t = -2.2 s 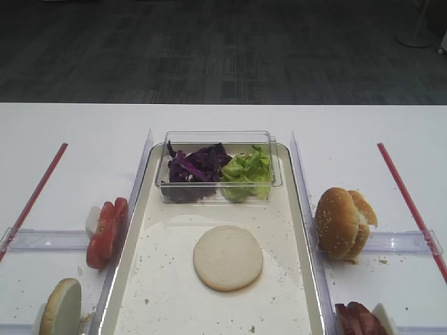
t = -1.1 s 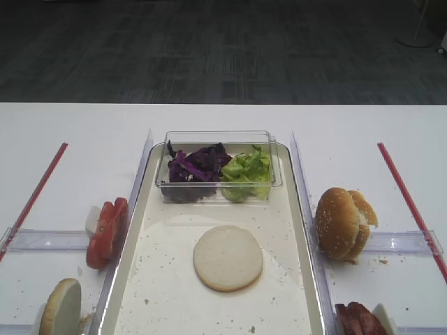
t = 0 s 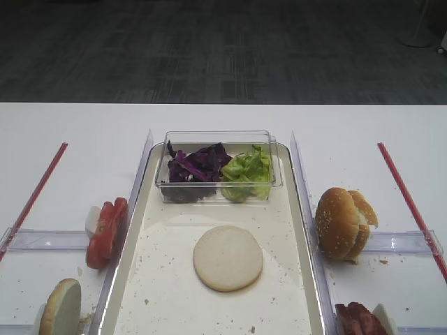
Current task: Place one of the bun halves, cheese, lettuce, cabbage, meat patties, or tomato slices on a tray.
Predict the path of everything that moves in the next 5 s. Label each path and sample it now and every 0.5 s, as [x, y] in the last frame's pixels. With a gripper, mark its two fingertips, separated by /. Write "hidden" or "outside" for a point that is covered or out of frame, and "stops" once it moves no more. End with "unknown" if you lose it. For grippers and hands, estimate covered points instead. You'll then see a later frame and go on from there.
robot's right gripper: outside [437, 219]/outside [392, 166]/[442, 165] [377, 145]/[423, 144] [351, 143]/[395, 145] [288, 148]/[327, 146] [236, 152]/[275, 149] [229, 163]/[264, 161] [226, 158]/[254, 156] [232, 163]/[253, 161] [236, 170]/[252, 168]

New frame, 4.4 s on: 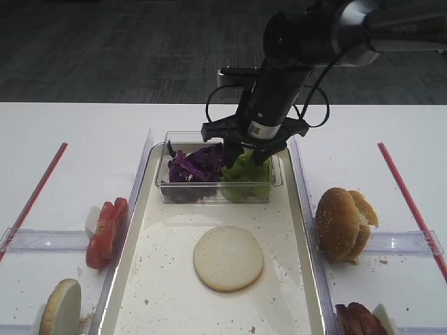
green lettuce leaf: [240, 167] [240, 168] [241, 168] [241, 168] [238, 161] [235, 136] [237, 124] [243, 143] [240, 204] [224, 234] [222, 251]
robot's right gripper: [229, 163]/[253, 161] [235, 169]/[253, 167] [237, 170]/[252, 168] [243, 170]/[245, 169] [240, 151]/[243, 151] [238, 127]/[240, 127] [242, 113]/[244, 113] [248, 119]/[250, 118] [239, 206]/[242, 205] [217, 221]/[219, 220] [219, 249]/[222, 247]

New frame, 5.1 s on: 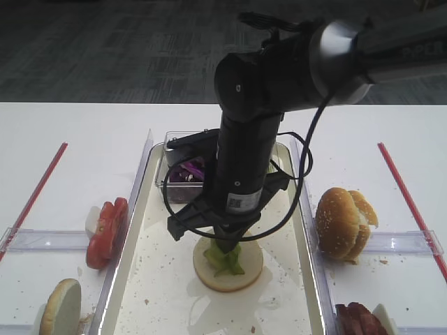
robot's right gripper: [220, 248]/[222, 247] [206, 261]/[245, 238] [201, 228]/[244, 204] [189, 184]/[234, 163] [306, 127]/[350, 121] [397, 117]/[445, 118] [401, 134]/outside [425, 210]/outside outside outside outside

